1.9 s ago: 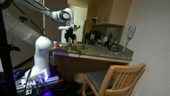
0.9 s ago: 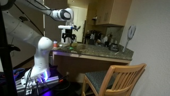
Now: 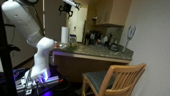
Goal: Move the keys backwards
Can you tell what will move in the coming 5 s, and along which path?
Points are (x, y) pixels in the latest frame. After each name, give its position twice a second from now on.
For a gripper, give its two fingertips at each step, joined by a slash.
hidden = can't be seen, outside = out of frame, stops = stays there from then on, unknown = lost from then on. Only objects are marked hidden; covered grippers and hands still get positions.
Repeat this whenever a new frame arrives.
gripper: (68, 19)/(61, 16) (67, 19)/(60, 15) (65, 30)/(58, 27) (70, 36)/(64, 36) (71, 37)/(65, 36) (73, 42)/(67, 41) (73, 42)/(67, 41) (72, 42)/(67, 41) (71, 42)/(66, 41) (70, 43)/(65, 41) (75, 40)/(71, 40)

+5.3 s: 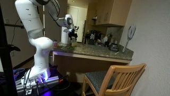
gripper: (76, 40)/(72, 40) (69, 35)/(65, 34) (68, 33)/(64, 32) (69, 41)/(64, 40) (69, 43)/(65, 42) (71, 45)/(67, 44) (72, 47)/(68, 46) (71, 47)/(69, 47) (70, 47)/(70, 47) (71, 47)/(69, 47) (71, 47)/(67, 46)

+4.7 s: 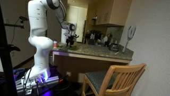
bunch of keys: (70, 47) (70, 47) (70, 47) (70, 47) (70, 47) (70, 47) (78, 40) (79, 39) (84, 45) (84, 46) (83, 46)
gripper: (70, 47)/(67, 46) (73, 46)/(69, 45) (73, 46)/(70, 45) (72, 47)/(70, 46) (71, 46)/(71, 46) (71, 46)/(71, 46) (80, 38)/(80, 38) (81, 37)/(81, 37) (86, 43)/(85, 43) (85, 44)/(85, 44) (84, 45)/(84, 45)

